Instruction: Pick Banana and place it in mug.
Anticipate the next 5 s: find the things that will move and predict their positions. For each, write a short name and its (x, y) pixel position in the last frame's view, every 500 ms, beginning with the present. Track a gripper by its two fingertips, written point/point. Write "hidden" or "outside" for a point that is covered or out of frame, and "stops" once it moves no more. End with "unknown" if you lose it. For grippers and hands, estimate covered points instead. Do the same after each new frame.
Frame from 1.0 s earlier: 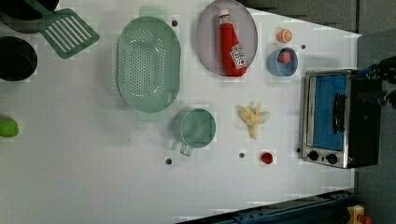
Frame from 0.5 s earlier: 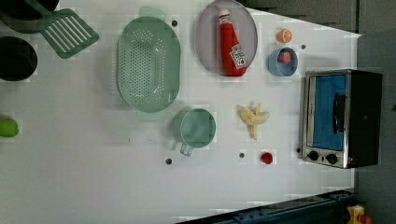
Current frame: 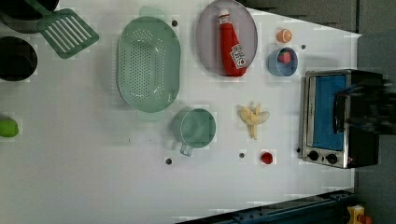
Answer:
peeled toy banana: (253, 118) (253, 118) (253, 118) (253, 118) (252, 117) (268, 125) (319, 122) (314, 121) (241, 137) (208, 133) (196, 134)
black robot gripper: (335, 94)/(344, 121) (269, 121)/(287, 141) (261, 106)/(273, 127) (250, 111)/(259, 130) (250, 112)/(256, 122) (268, 121)/(273, 131) (322, 116)/(326, 128) (317, 116)/(321, 129) (239, 132)/(249, 146) (208, 127)/(214, 141) (196, 128)/(202, 142)

